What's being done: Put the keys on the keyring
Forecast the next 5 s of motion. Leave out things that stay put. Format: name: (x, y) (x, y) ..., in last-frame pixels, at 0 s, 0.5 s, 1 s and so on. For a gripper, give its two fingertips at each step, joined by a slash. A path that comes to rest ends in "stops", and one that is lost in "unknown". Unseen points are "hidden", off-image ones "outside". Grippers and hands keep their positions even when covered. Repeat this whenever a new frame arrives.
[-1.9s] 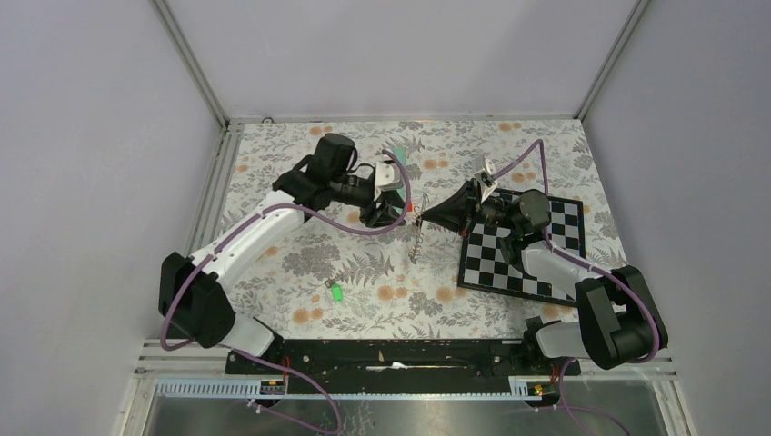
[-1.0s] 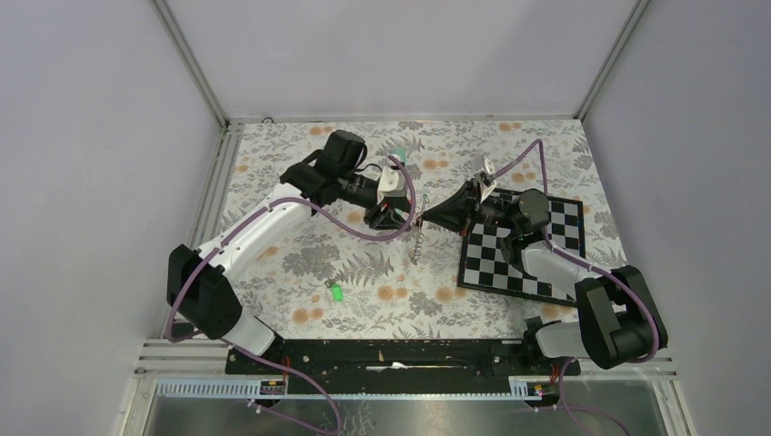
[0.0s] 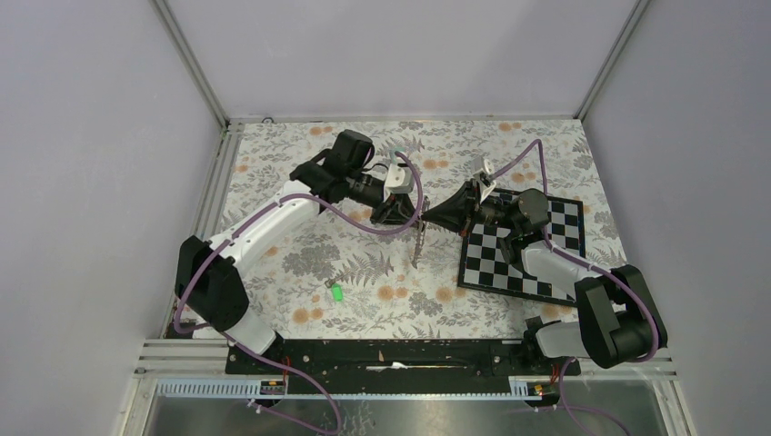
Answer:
robot's left gripper: (419, 219)/(418, 225) (420, 220)/(419, 220) (413, 223)/(413, 224) (410, 218)/(410, 219) (411, 218)/(411, 219) (415, 222)/(415, 223) (415, 223)/(415, 224) (413, 217)/(412, 223) (409, 215)/(408, 225) (410, 213)/(409, 224) (403, 211)/(401, 226)

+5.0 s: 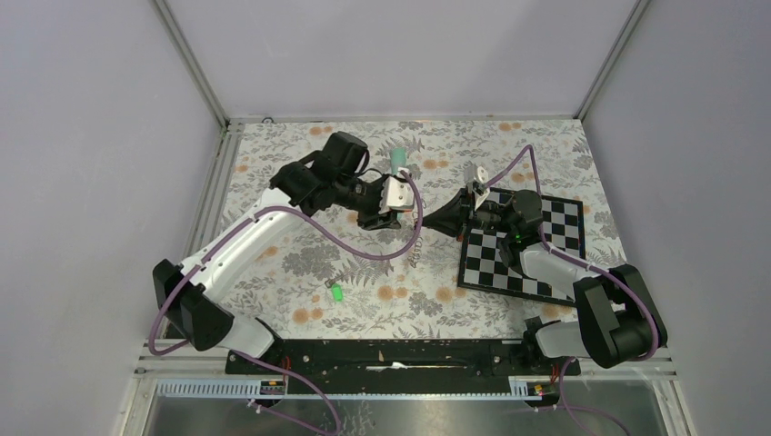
metal keyring plate with small rings: (418, 236) (418, 236) (418, 236) (419, 237) (423, 236) (429, 231) (430, 227) (431, 224) (433, 222) (428, 224) (426, 226)
robot's left gripper: (403, 211)/(401, 226) (410, 214)/(408, 226) (413, 220)/(412, 227) (413, 224)/(413, 225) (416, 229)/(416, 229) (418, 226)/(418, 226) (420, 222)/(420, 222) (424, 218)/(424, 219) (429, 217)/(431, 223) (416, 202)/(419, 213) (419, 205)/(421, 216)
robot's right gripper: (420, 220)/(420, 220) (420, 220)/(420, 220) (420, 221)/(420, 221) (420, 220)/(420, 220) (421, 219)/(421, 219) (422, 216)/(422, 216) (423, 211)/(423, 211) stops

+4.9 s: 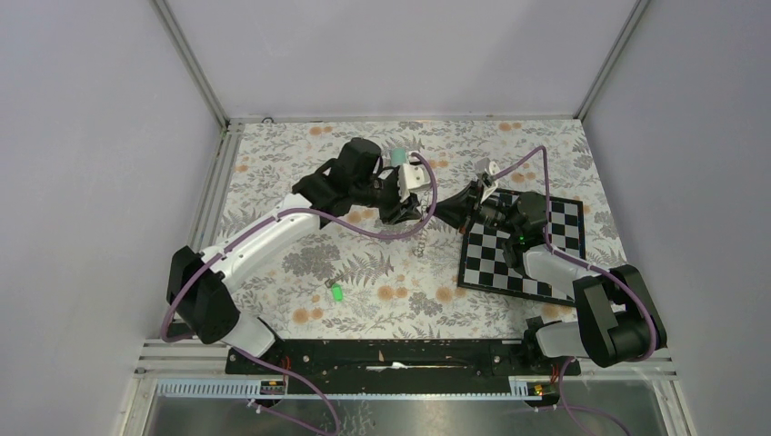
metal keyring plate with small rings: (425, 225) (426, 227) (426, 228) (426, 228) (428, 228) (431, 229) (426, 232) (420, 242) (408, 256) (403, 273) (394, 267)
robot's left gripper: (419, 204)/(421, 215) (417, 215)/(417, 225) (419, 220)/(419, 232) (419, 213)/(418, 229) (423, 218)/(421, 234) (423, 226)/(423, 234) (418, 228)/(418, 234) (410, 238)/(410, 239) (398, 254)/(398, 254) (379, 265)/(379, 265) (370, 247)/(371, 248)
robot's right gripper: (427, 207)/(427, 207) (426, 210)/(426, 210) (426, 211)/(426, 211) (426, 211)/(426, 211) (426, 212)/(426, 212) (426, 213)/(426, 213) (428, 218)/(428, 218) (422, 228)/(422, 228) (414, 236)/(414, 235) (412, 237)/(413, 234) (425, 226)/(427, 223)

